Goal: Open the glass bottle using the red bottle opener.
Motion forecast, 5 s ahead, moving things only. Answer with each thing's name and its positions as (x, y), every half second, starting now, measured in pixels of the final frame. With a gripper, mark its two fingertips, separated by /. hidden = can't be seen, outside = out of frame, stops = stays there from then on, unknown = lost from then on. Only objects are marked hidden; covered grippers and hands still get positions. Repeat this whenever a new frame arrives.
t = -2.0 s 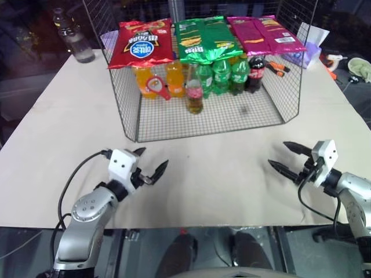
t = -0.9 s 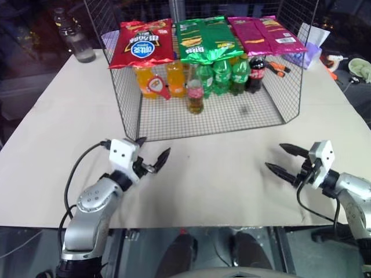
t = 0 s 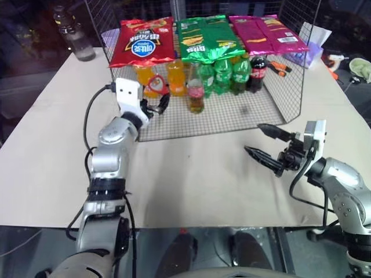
red bottle opener: (159, 86) (159, 86) (164, 85) (174, 87) (210, 128) (222, 143) (224, 144) (236, 136) (253, 125) stops
left gripper: (143, 88)/(169, 93) (146, 79)/(170, 83) (162, 78)/(169, 81) (176, 82)/(180, 83) (216, 123)/(219, 125) (229, 138)/(233, 141) (229, 134)/(234, 142) (208, 116)/(219, 128) (179, 95)/(197, 103) (178, 84)/(201, 89) (186, 83)/(208, 89)
right gripper: (257, 125)/(244, 146) (260, 126)/(245, 148) (261, 127)/(245, 148) (257, 128)/(242, 148) (234, 130)/(220, 150) (221, 141)/(211, 157) (218, 150)/(214, 155) (230, 141)/(226, 146) (247, 130)/(243, 133) (247, 128)/(242, 131) (248, 127)/(243, 129)

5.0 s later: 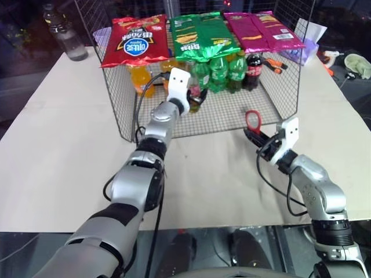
red bottle opener: (254, 123) (254, 123) (254, 123) (255, 126) (247, 118) (242, 116) (241, 118) (241, 120) (242, 123) (232, 118) (216, 110)
glass bottle: (193, 88) (195, 91) (195, 101) (191, 125) (193, 130) (194, 132) stops
metal bottle cap: hidden hidden (194, 74) (186, 95) (189, 103) (191, 107) stops
left gripper: (186, 83)/(208, 89) (187, 85)/(208, 91) (189, 96)/(208, 101) (183, 114)/(205, 123) (186, 120)/(207, 130) (187, 116)/(209, 129) (187, 109)/(210, 124) (189, 110)/(211, 122) stops
right gripper: (248, 127)/(243, 129) (248, 127)/(244, 130) (248, 127)/(244, 130) (249, 129)/(245, 131) (242, 122)/(238, 124) (237, 120)/(233, 122) (237, 120)/(232, 123) (237, 123)/(233, 126) (238, 126)/(234, 129) (230, 120)/(226, 123) (215, 108)/(213, 112)

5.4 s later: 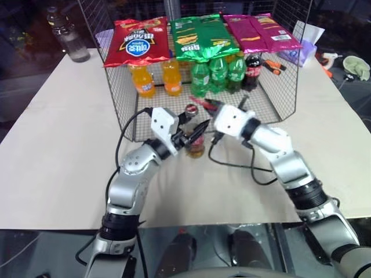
red bottle opener: (203, 104) (196, 106) (203, 105) (205, 108) (201, 110) (199, 109) (200, 108) (200, 107) (198, 110) stops
right gripper: (204, 99)/(203, 104) (196, 98)/(195, 105) (205, 98)/(203, 106) (206, 98)/(205, 108) (202, 99)/(202, 110) (199, 99)/(200, 109) (199, 97)/(201, 107) (198, 93)/(201, 102) (195, 96)/(199, 104) (198, 99)/(201, 108) (201, 100)/(202, 111)

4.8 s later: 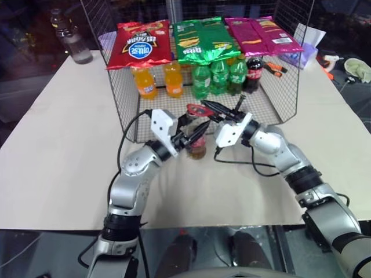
red bottle opener: (202, 112) (201, 113) (202, 114) (199, 115) (196, 114) (212, 107) (228, 119) (233, 148) (233, 156) stops
metal bottle cap: (193, 111) (192, 112) (191, 114) (191, 114) (191, 115) (158, 137) (135, 152) stops
left gripper: (191, 113)/(210, 120) (190, 114)/(209, 121) (189, 115)/(208, 123) (188, 115)/(208, 123) (190, 115)/(211, 121) (192, 112)/(213, 119) (194, 111)/(214, 119) (194, 112)/(214, 120) (192, 116)/(212, 124) (182, 131)/(201, 143) (171, 147)/(190, 163)
right gripper: (201, 101)/(202, 111) (201, 103)/(202, 113) (200, 105)/(201, 115) (198, 104)/(200, 114) (193, 100)/(196, 108) (210, 97)/(209, 104) (225, 117)/(222, 122) (232, 148)/(226, 153) (240, 147)/(230, 156) (250, 153)/(239, 164) (261, 159)/(249, 172)

